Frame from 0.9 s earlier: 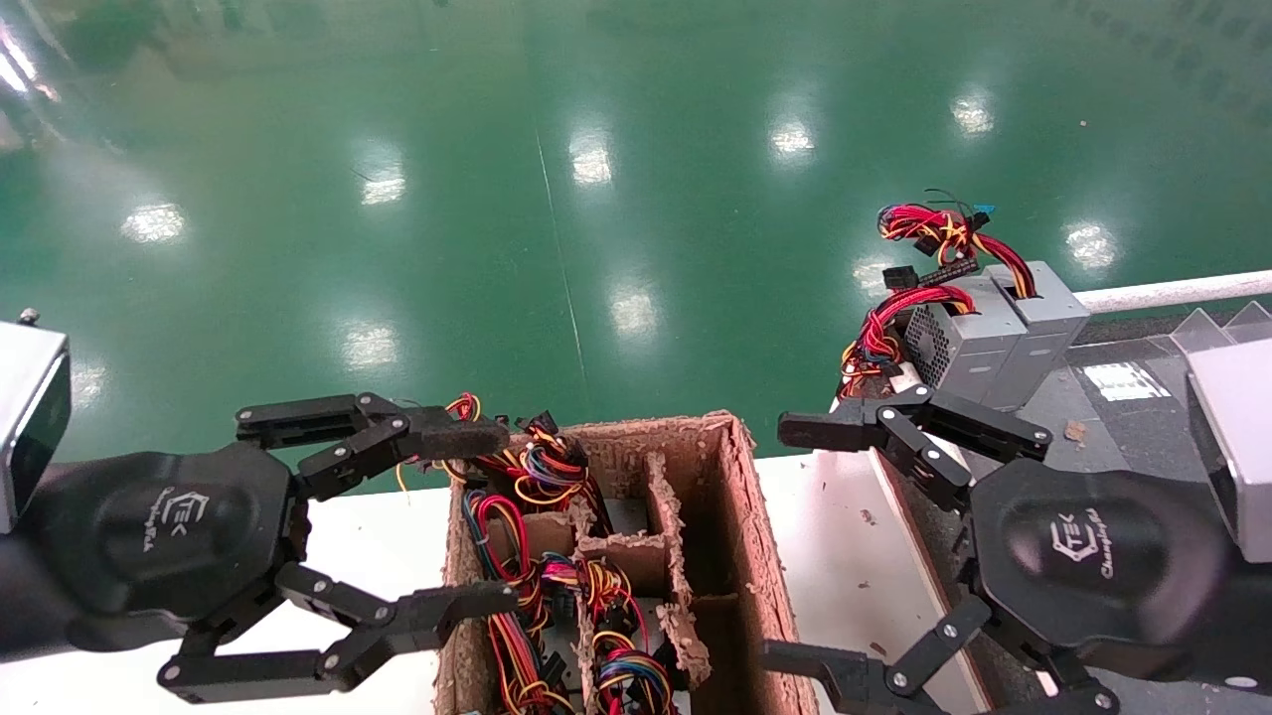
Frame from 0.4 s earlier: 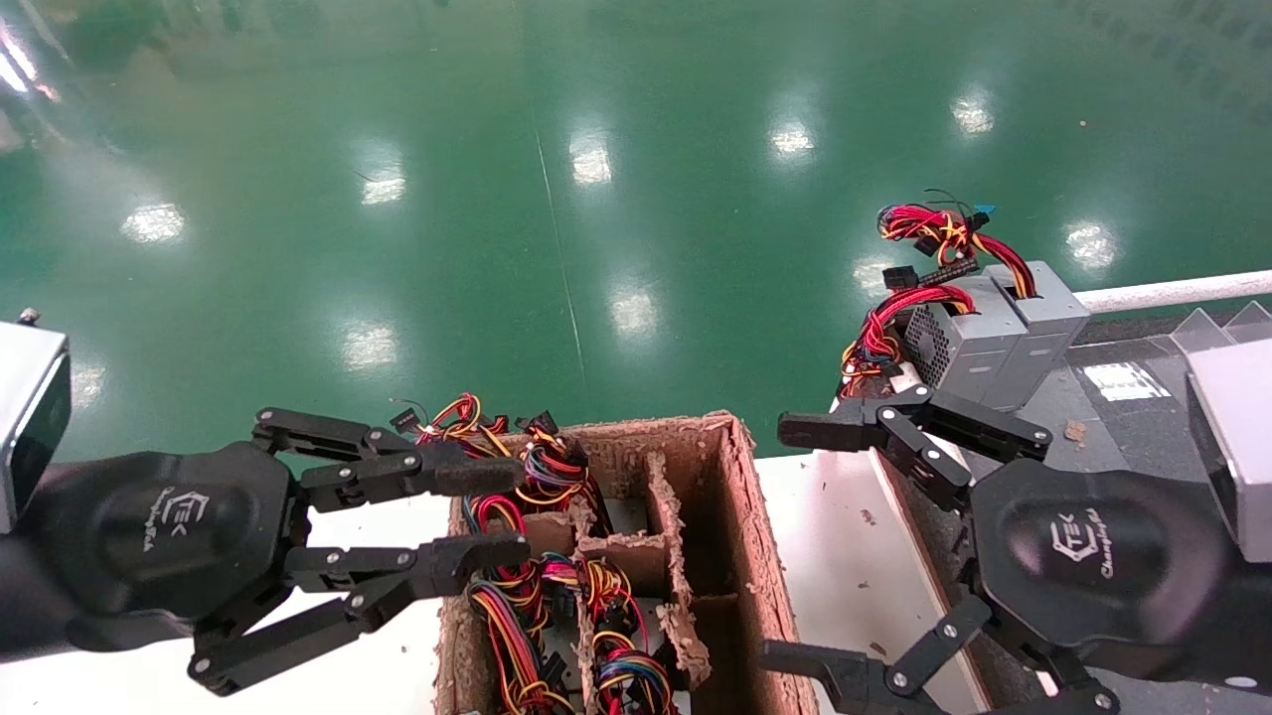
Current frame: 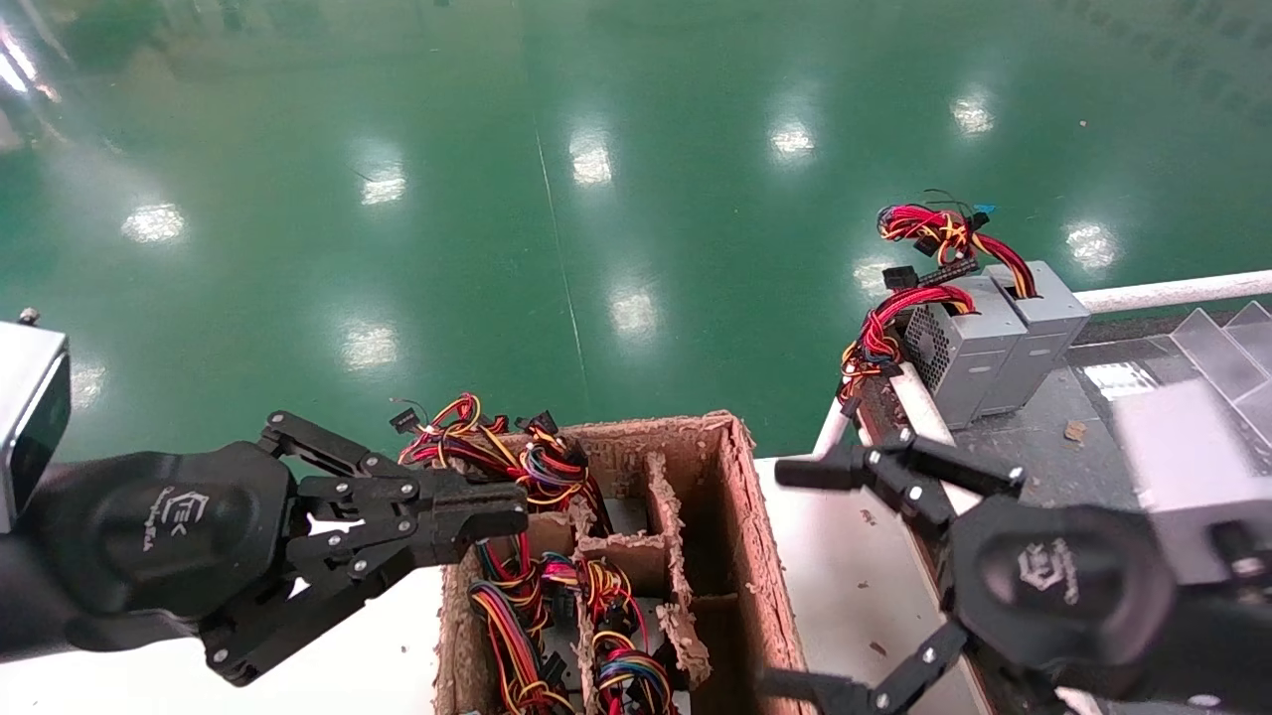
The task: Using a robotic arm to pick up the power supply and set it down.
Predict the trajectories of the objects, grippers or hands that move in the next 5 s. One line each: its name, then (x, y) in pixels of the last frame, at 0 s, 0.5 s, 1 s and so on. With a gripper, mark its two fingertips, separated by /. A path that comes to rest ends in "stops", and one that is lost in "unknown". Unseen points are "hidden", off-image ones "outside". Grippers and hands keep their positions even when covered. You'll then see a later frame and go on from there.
grey power supply with coloured cables: hidden hidden hidden hidden hidden hidden (825, 526) (1041, 418) (1142, 414) (1113, 352) (1093, 311)
robot's left gripper: (527, 528)/(526, 498) (527, 518)/(527, 507) (526, 535)/(526, 491) (514, 580)/(514, 455) (491, 624)/(495, 427) (481, 638)/(488, 418) stops
robot's right gripper: (759, 690)/(769, 523) outside/(702, 669) outside outside outside (648, 653)/(653, 621) (951, 271)/(954, 245) (1180, 214)/(1193, 195) (1269, 228)/outside (1191, 187)/(1208, 172) (1125, 161)/(1139, 147)

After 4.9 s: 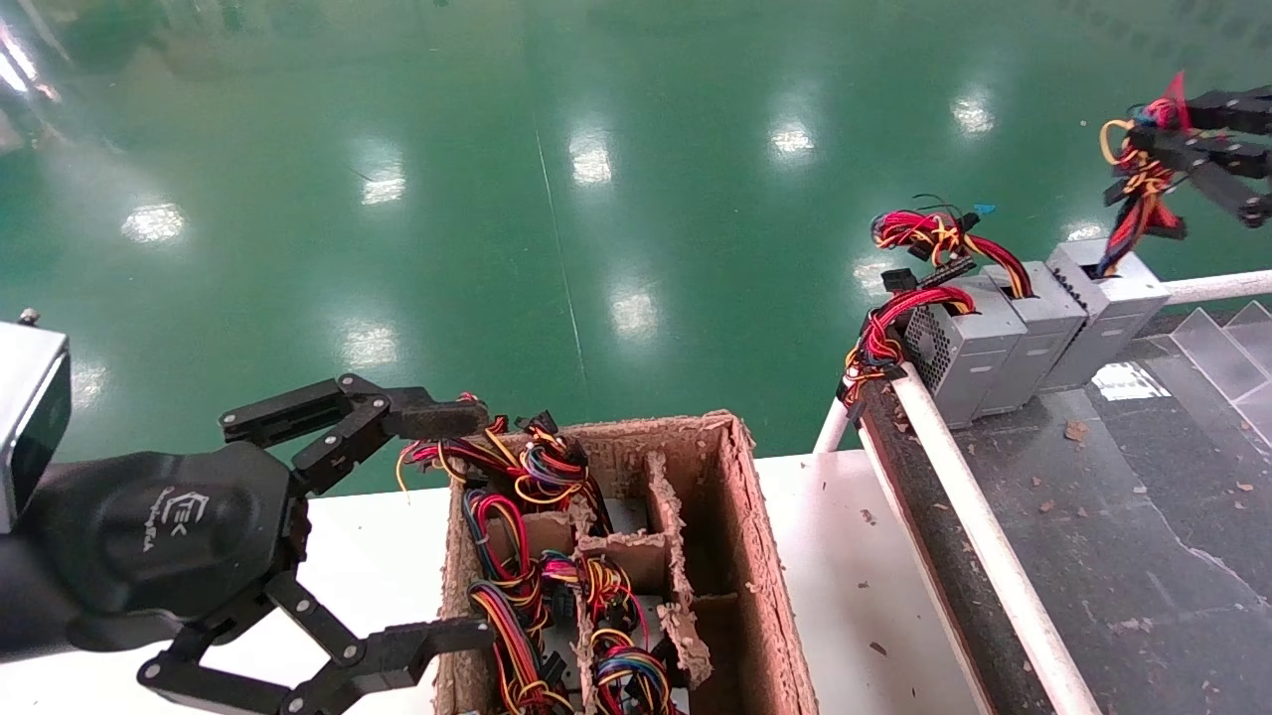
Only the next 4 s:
robot's right gripper: (1133, 160)/(1148, 145) (1113, 172)/(1128, 158) (1102, 168)/(1134, 137) (1031, 198)/(1084, 139) (943, 268)/(995, 186) (854, 387)/(890, 282) (777, 603)/(791, 439) (762, 683)/(770, 491) (766, 659)/(776, 476)

